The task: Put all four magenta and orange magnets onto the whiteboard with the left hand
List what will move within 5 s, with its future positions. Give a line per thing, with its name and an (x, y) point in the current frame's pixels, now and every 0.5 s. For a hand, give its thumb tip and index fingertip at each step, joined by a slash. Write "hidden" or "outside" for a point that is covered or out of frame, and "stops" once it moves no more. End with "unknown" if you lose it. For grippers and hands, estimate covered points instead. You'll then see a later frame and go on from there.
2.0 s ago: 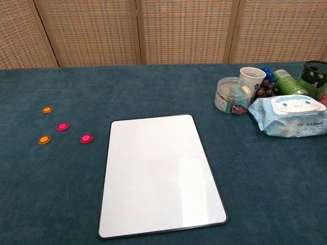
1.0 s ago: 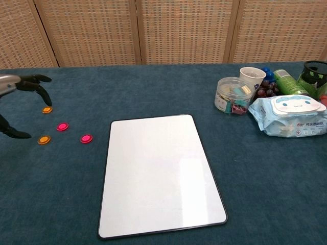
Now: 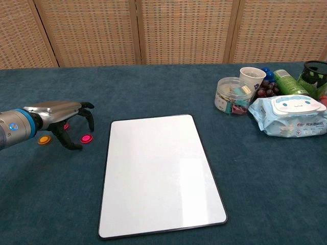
magenta round magnet: (86, 138) (85, 139) (90, 129) (113, 123) (123, 128) stops
magenta round magnet: (63, 127) (63, 127) (63, 127) (63, 127) (63, 127) (63, 127) (63, 127) (63, 127) (62, 128) (67, 121) (108, 114)
left robot hand: (82, 147)/(92, 131) (82, 145)/(89, 135) (87, 134)/(93, 125) (111, 129)/(117, 119) (119, 129)/(131, 100) (69, 121)/(76, 108) (57, 124)/(63, 116) (58, 130)/(63, 121) (59, 133)/(63, 123) (66, 126)/(69, 116) (106, 119)/(110, 109)

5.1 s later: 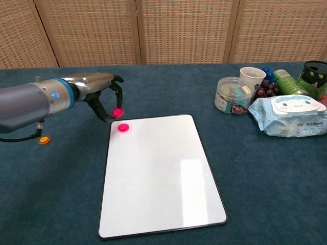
magenta round magnet: (118, 112) (141, 119) (144, 124) stops
orange round magnet: hidden hidden hidden (47, 110) (47, 110) (47, 110) (47, 110) (47, 110) (47, 110) (57, 103) (93, 110)
left robot hand: (116, 118)/(120, 108) (139, 125)/(142, 115) (142, 128)/(152, 102) (110, 113)/(121, 82) (50, 100)/(57, 86) (36, 112)/(42, 99) (44, 114)/(51, 102) (47, 116)/(51, 107) (47, 115)/(51, 107) (57, 107)/(61, 100) (91, 114)/(97, 106)

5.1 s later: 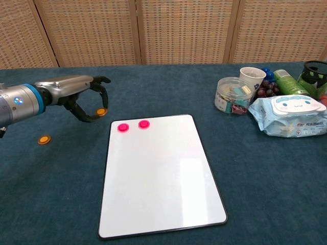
orange round magnet: (101, 112) (127, 126) (140, 130) (146, 131) (148, 134) stops
left robot hand: (100, 116)/(106, 108) (125, 131)/(131, 122) (139, 136)/(144, 126) (145, 137)/(150, 128) (146, 135)/(155, 120) (108, 132)/(120, 113) (52, 134)/(66, 114) (34, 149)/(48, 131) (41, 147)/(53, 133) (41, 148)/(47, 138) (41, 144)/(47, 134)

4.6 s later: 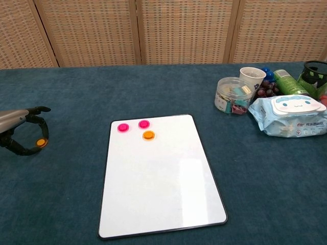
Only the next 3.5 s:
orange round magnet: (41, 143) (42, 137) (83, 135) (118, 135) (127, 138) (128, 140) stops
left robot hand: (41, 149)/(46, 139) (41, 143)/(47, 133) (82, 141)/(88, 131) (117, 141)/(123, 130) (126, 144)/(131, 134) (128, 145)/(133, 136) (127, 144)/(135, 129) (128, 139)/(143, 107)

